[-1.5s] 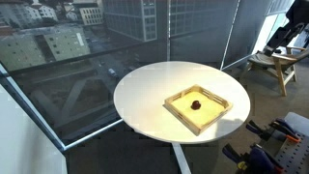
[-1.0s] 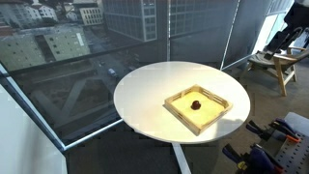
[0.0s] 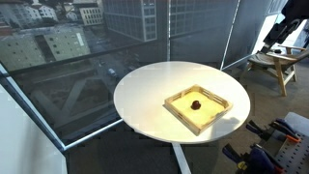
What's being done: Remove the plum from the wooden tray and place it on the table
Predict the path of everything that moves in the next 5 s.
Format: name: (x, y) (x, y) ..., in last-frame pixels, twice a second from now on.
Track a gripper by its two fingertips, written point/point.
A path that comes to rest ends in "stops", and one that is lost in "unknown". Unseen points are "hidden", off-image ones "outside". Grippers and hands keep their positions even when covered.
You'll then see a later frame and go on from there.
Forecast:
gripper: (278, 44)/(263, 53) (273, 42)/(259, 51) (271, 36)/(257, 44) (262, 33)/(248, 38) (251, 32)/(238, 34) (245, 32)/(233, 33) (240, 33)/(227, 34) (232, 37)/(220, 39) (223, 42)/(211, 44) (217, 47)/(205, 49) (214, 49)/(202, 52)

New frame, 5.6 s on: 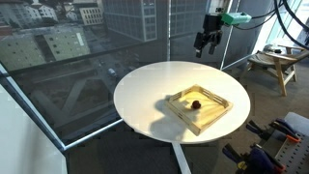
gripper: (211, 55)/(199, 58) (208, 59)/(197, 63) (207, 63)/(195, 67) (206, 67)/(194, 71) (204, 71)/(193, 76) (204, 75)/(193, 80) (203, 80)/(192, 84) (202, 84)/(191, 89) (202, 87)/(192, 91) stops

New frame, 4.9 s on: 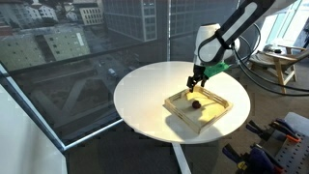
gripper: (202, 87)/(192, 91) (202, 88)/(192, 93) (201, 91)/(191, 96) (200, 94)/(190, 99) (199, 97)/(189, 102) (200, 98)/(190, 104) (200, 99)/(191, 104) (198, 101)/(192, 104) (197, 101)/(191, 104) (197, 99)/(191, 103) (198, 97)/(192, 100)

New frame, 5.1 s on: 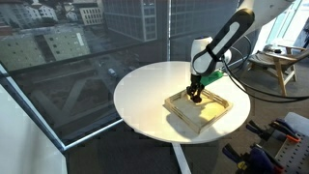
dark red plum: (197, 99) (198, 94) (199, 89) (201, 84) (203, 82) (207, 80) (210, 78) (214, 77) (217, 76) (220, 76) (222, 77)
gripper: (198, 96)/(192, 99) (198, 91)/(192, 94) (200, 87)/(194, 90) (202, 81)/(195, 84) (205, 79)/(198, 82) (209, 77)/(203, 79) (213, 75)/(206, 78) (215, 75)/(209, 77) (219, 75)/(212, 76) (224, 74)/(216, 75) (227, 75)/(218, 76)

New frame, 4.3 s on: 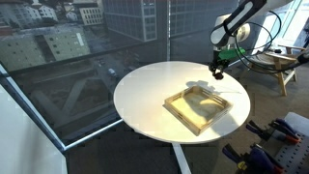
dark red plum: (219, 76) (221, 77) (223, 77) (224, 79) (223, 81) (221, 83) (221, 84) (221, 85) (222, 86) (222, 86) (217, 83)
gripper: (221, 74)/(214, 76) (225, 74)/(217, 75) (227, 75)/(219, 76) (228, 77)/(220, 78) (226, 80)/(218, 81) (226, 82)/(218, 82) (225, 83)/(217, 84) (225, 84)/(218, 84) (226, 85)/(218, 85) (226, 85)/(218, 85) (228, 84)/(215, 84)

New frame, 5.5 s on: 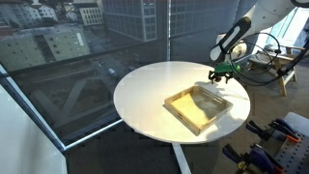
dark red plum: (218, 79) (225, 80) (228, 78) (225, 79) (223, 79) (224, 78) stops
gripper: (226, 83)/(213, 84) (221, 80)/(208, 81) (219, 78)/(206, 79) (217, 76)/(204, 77) (215, 74)/(202, 76) (213, 73)/(200, 75) (210, 73)/(198, 74) (211, 72)/(198, 74) (215, 70)/(202, 73) stops

